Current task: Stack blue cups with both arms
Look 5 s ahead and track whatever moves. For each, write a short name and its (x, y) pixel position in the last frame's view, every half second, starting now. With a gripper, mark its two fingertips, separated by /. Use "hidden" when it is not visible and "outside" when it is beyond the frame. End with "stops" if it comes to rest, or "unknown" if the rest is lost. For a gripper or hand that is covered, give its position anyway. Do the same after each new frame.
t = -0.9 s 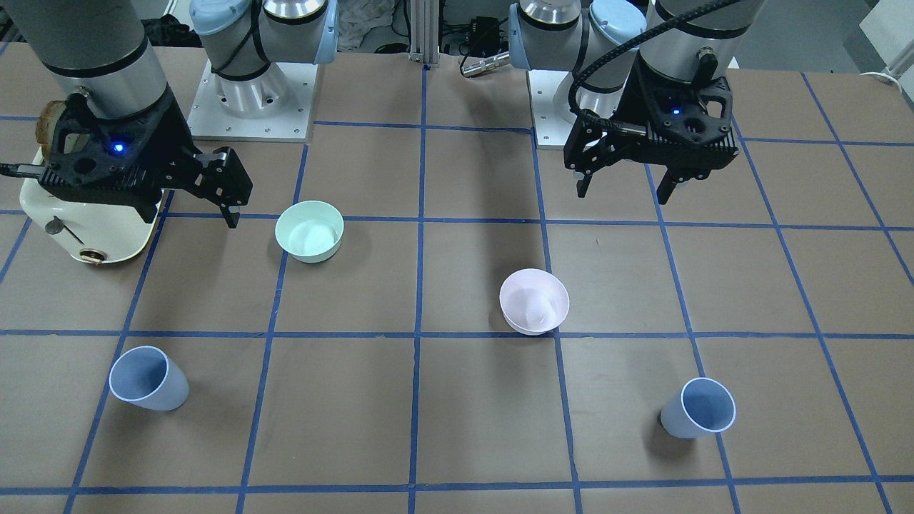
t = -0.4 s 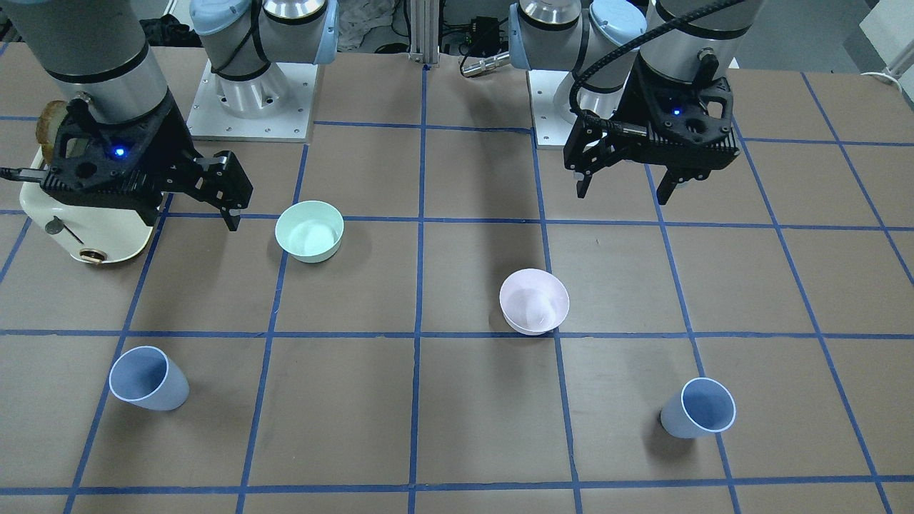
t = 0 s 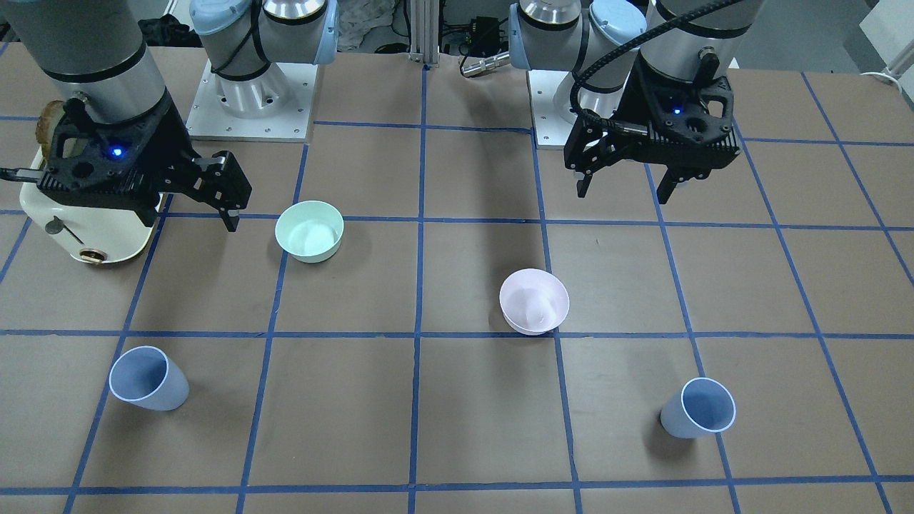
blue cup: (698, 408) (698, 408) (698, 408) (697, 408) (695, 407) (692, 406) (642, 380) (543, 330) (445, 279) (424, 269) (411, 263)
robot's left gripper: (656, 200)/(583, 194) (657, 201)/(583, 195) (666, 218)/(593, 214) (708, 337)/(641, 340) (713, 393)/(660, 399) (681, 400)/(663, 402) (643, 394)/(640, 394) (466, 326)/(463, 325) (413, 269)/(410, 268) (395, 258)/(393, 257) (407, 258)/(379, 255)
robot's right gripper: (233, 226)/(158, 222) (232, 227)/(157, 222) (234, 227)/(159, 223) (205, 244)/(128, 238) (157, 284)/(79, 277) (112, 339)/(39, 337) (108, 362)/(39, 361) (125, 379)/(60, 379) (142, 383)/(80, 384) (148, 385)/(94, 387) (130, 388)/(116, 389)

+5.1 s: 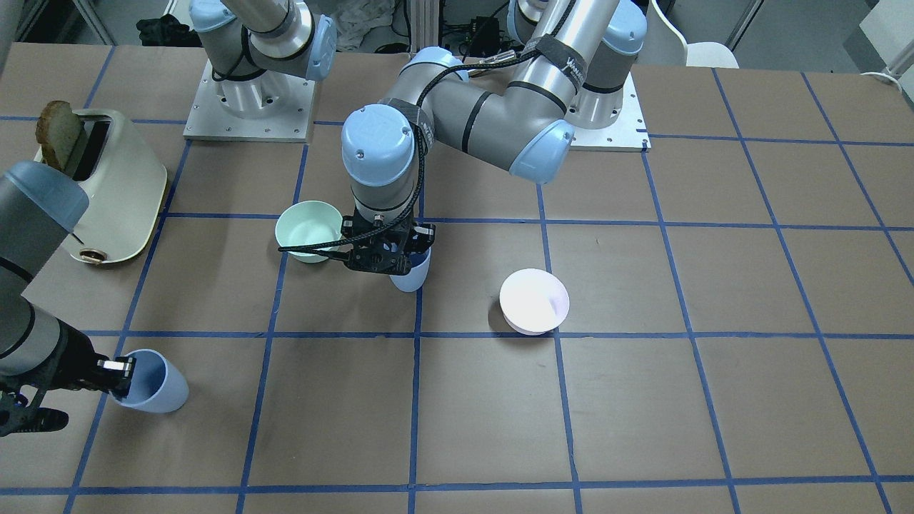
blue cup: (150, 381) (195, 343) (256, 302) (328, 272) (401, 243) (403, 238) (402, 236) (402, 238) stops
robot's left gripper: (412, 258)/(377, 255) (496, 247)/(430, 247) (633, 212)/(561, 214) (660, 197)/(589, 199) stops
robot's right gripper: (127, 387)/(117, 388) (124, 363)/(121, 363) (223, 307)/(220, 307) (334, 255)/(331, 255) (379, 236)/(375, 236) (377, 226)/(374, 226) (378, 230)/(375, 229) (379, 229)/(376, 229) (393, 238)/(367, 235) (382, 236)/(331, 231) (248, 209)/(182, 211)

